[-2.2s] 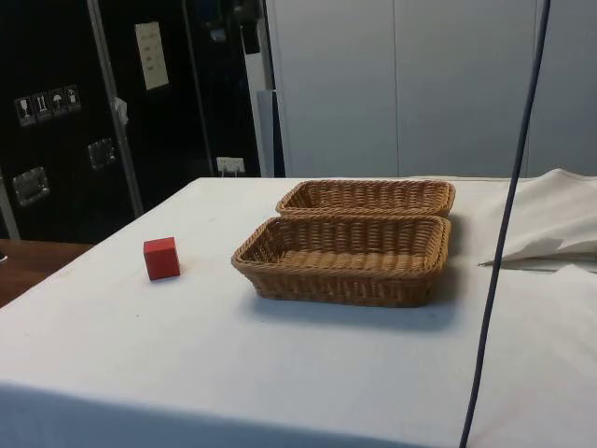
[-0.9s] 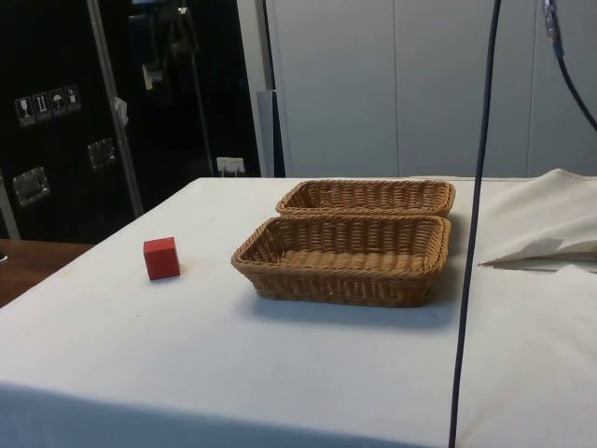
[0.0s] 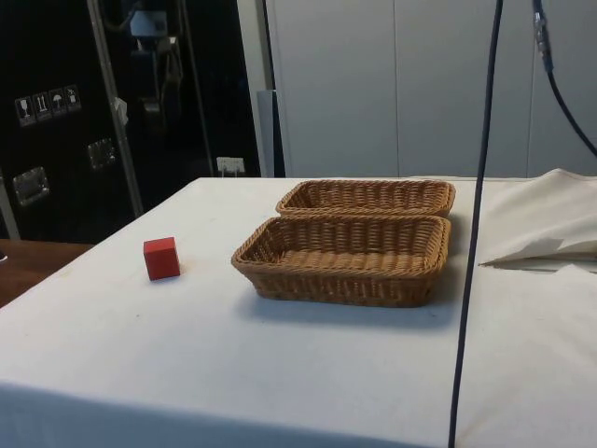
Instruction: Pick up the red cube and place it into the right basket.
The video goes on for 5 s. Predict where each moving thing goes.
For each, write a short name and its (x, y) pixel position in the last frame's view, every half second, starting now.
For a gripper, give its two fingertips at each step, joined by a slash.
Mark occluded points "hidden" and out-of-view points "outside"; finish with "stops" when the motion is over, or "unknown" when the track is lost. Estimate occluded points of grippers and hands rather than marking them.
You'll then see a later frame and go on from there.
robot gripper: (157, 125)/(174, 114) (140, 142)/(159, 129) (134, 169)/(145, 152) (133, 189)/(141, 169) (136, 209)/(142, 189) (142, 232)/(146, 210) (153, 252)/(154, 231) (159, 257)/(160, 236) (162, 260)/(163, 241) (164, 263)/(163, 246) (165, 263)/(163, 248)

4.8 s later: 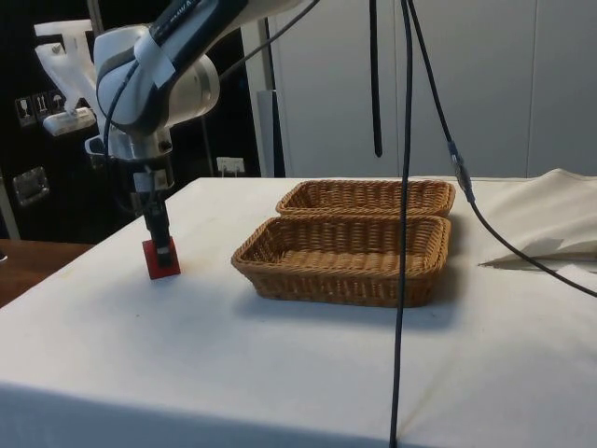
red cube: (161, 258) (160, 254) (160, 233) (160, 213) (162, 197) (176, 185) (198, 174) (213, 169) (228, 165) (243, 168) (257, 172)
robot gripper: (165, 265)/(163, 249) (164, 260)/(162, 245) (162, 239)/(163, 225) (160, 218)/(164, 205) (162, 201)/(167, 189) (176, 190)/(179, 179) (198, 178)/(202, 167) (213, 175)/(217, 164) (228, 171)/(232, 160) (243, 174)/(246, 163) (257, 178)/(260, 166)

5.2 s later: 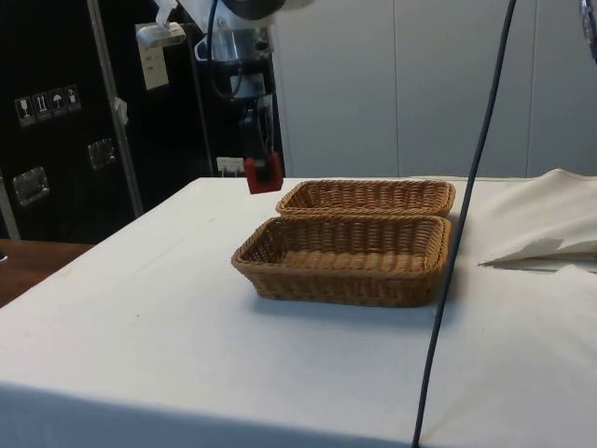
red cube: (263, 174) (276, 166) (289, 158) (309, 164) (331, 172) (352, 180) (364, 183) (373, 189) (375, 194) (373, 200) (373, 200)
robot gripper: (263, 180)/(266, 168) (276, 173)/(279, 161) (289, 165)/(291, 154) (309, 170)/(311, 160) (331, 178)/(332, 168) (352, 187)/(353, 176) (365, 190)/(365, 178) (374, 196)/(374, 184) (375, 195)/(378, 181) (363, 185)/(372, 169) (337, 170)/(348, 156)

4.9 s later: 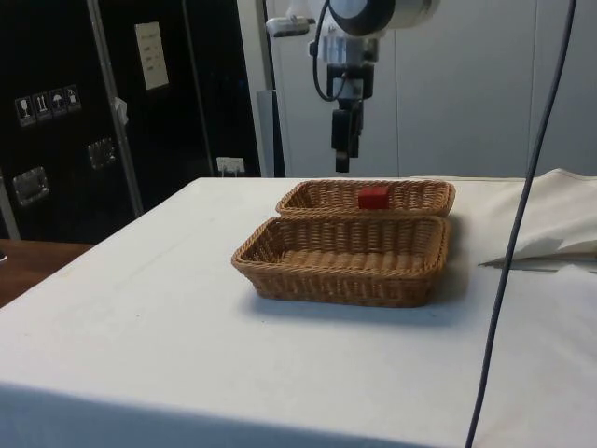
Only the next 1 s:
robot gripper: (342, 171)/(354, 157) (314, 168)/(327, 154) (290, 170)/(305, 156)

